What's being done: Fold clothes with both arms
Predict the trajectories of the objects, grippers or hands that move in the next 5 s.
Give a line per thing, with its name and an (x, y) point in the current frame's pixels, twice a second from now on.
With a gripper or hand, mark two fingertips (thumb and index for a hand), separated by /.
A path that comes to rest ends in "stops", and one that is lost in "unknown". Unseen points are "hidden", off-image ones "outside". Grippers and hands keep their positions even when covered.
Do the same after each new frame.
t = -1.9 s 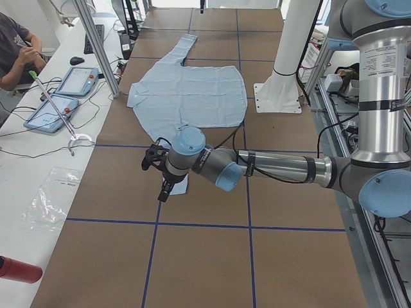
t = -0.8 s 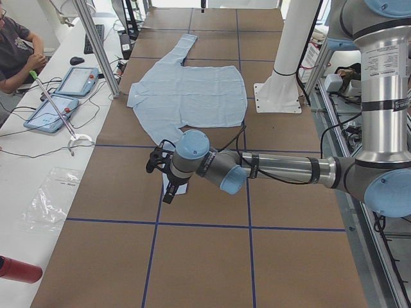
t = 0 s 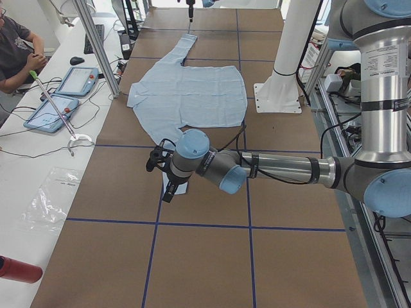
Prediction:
hand on the left: (39, 55)/(46, 58) (39, 55)/(46, 58) (39, 55)/(46, 58) (39, 55)/(46, 58) (40, 56)/(47, 59) (37, 65)/(44, 68) (35, 75)/(40, 78) (33, 78)/(39, 80) stops
robot's left gripper: (167, 197)/(176, 177) (166, 197)/(175, 177) (165, 196)/(174, 176) (164, 196)/(174, 176) (164, 195)/(174, 175) (163, 194)/(173, 175) (163, 193)/(173, 174) (165, 189)/(175, 170) (169, 185)/(179, 166) (169, 184)/(179, 165) (170, 182)/(181, 163)
robot's right gripper: (190, 24)/(190, 19) (182, 33)/(182, 27) (183, 35)/(183, 30) (182, 36)/(184, 31) (183, 37)/(184, 32) (184, 36)/(184, 35) (180, 36)/(180, 36) (178, 56)/(178, 56) (168, 75)/(168, 75) (163, 92)/(163, 92) (164, 98)/(164, 98)

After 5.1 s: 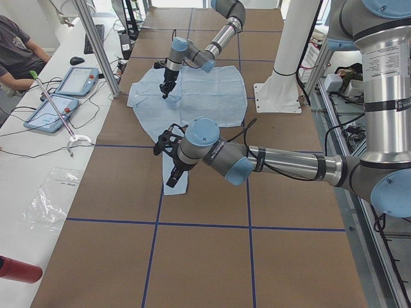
light blue long-sleeved shirt: (184, 105) (184, 105) (184, 105) (184, 105) (184, 105) (184, 105) (184, 104) (184, 102) (185, 99) stops
robot's left gripper: (170, 182)/(181, 163) (172, 182)/(183, 164) (166, 184)/(175, 166) (173, 188)/(177, 171) (179, 198)/(182, 182) (184, 194)/(186, 180) (184, 180)/(184, 179) (181, 130)/(181, 130) (185, 89)/(185, 88) (183, 68)/(183, 67) (184, 64)/(183, 63)
robot's right gripper: (164, 98)/(164, 98) (164, 104)/(171, 102) (167, 97)/(176, 95) (174, 84)/(183, 81) (176, 81)/(184, 79) (176, 81)/(184, 78) (176, 80)/(184, 78) (179, 74)/(187, 72) (182, 67)/(189, 64) stops

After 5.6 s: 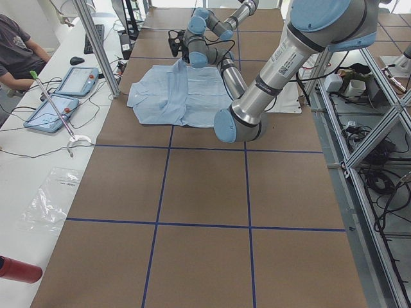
robot's left gripper: (183, 60)/(183, 59) (179, 52)/(179, 51) (182, 57)/(182, 56) (194, 60)/(194, 59) (195, 63)/(194, 61) (198, 65)/(194, 52) (204, 73)/(202, 58) (202, 79)/(201, 64) stops
robot's right gripper: (184, 65)/(190, 62) (183, 65)/(190, 62) (183, 65)/(190, 62) (187, 57)/(193, 54) (191, 50)/(196, 46) (193, 51)/(198, 48) (209, 61)/(214, 57) (226, 67)/(232, 63) (230, 68)/(237, 65) (231, 69)/(235, 66) (233, 67)/(233, 67)

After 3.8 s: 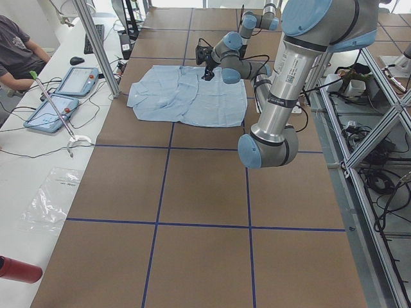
robot's left gripper: (202, 78)/(201, 63) (202, 77)/(202, 61) (202, 77)/(201, 61) (205, 85)/(203, 70) (223, 112)/(219, 100) (236, 124)/(232, 116) (243, 125)/(240, 120) (243, 125)/(240, 120) (242, 126)/(240, 121) (240, 122)/(240, 122) (242, 113)/(242, 113)
robot's right gripper: (230, 68)/(237, 65) (231, 68)/(236, 65) (232, 68)/(234, 67) (233, 66)/(233, 66) (233, 64)/(234, 64) (233, 64)/(233, 64) (233, 64)/(233, 64) (233, 64)/(233, 64) (233, 63)/(233, 63) (233, 63)/(233, 63) (236, 59)/(236, 59)

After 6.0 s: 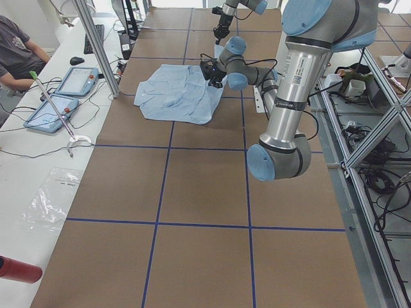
light blue long-sleeved shirt: (182, 91) (177, 92) (173, 92) (171, 92) (171, 93) (171, 93) (171, 93) (171, 93) (171, 93) (171, 93) (177, 91)
hand on the left: (32, 80)/(37, 82) (13, 53)/(17, 51) (1, 35)/(3, 31) (1, 35)/(3, 31) outside outside outside (32, 80)/(37, 82) stops
robot's left gripper: (209, 85)/(209, 85) (177, 91)/(177, 91) (159, 101)/(159, 101) (150, 109)/(150, 109) (146, 113)/(146, 113) (148, 122)/(146, 114) (149, 122)/(148, 111) (150, 122)/(148, 110) stops
robot's right gripper: (216, 45)/(216, 45) (192, 46)/(192, 46) (174, 51)/(174, 51) (164, 58)/(164, 58) (164, 60)/(164, 60) (160, 60)/(166, 58) (180, 60)/(189, 57) (190, 66)/(200, 64) (193, 68)/(199, 66) (196, 66)/(196, 66) (208, 63)/(208, 63)

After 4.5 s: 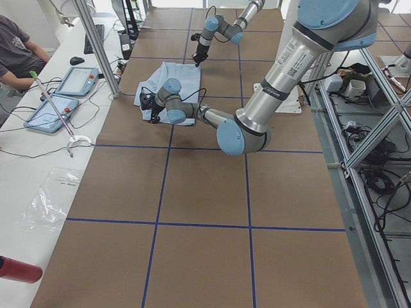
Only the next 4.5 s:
light blue long-sleeved shirt: (171, 93) (177, 91) (204, 81) (212, 80) (216, 81) (220, 82) (220, 82) (220, 82) (212, 86) (204, 89)
robot's left gripper: (150, 122)/(148, 110) (151, 119)/(149, 107) (160, 116)/(157, 103) (184, 113)/(181, 100) (207, 114)/(202, 101) (214, 110)/(209, 99) (216, 110)/(212, 101) (215, 109)/(212, 104) (203, 105)/(203, 105) (169, 101)/(168, 101)
robot's right gripper: (196, 66)/(196, 66) (209, 63)/(209, 63) (244, 63)/(244, 63) (263, 64)/(267, 60) (242, 58)/(252, 52) (220, 53)/(231, 49) (216, 53)/(227, 50) stops

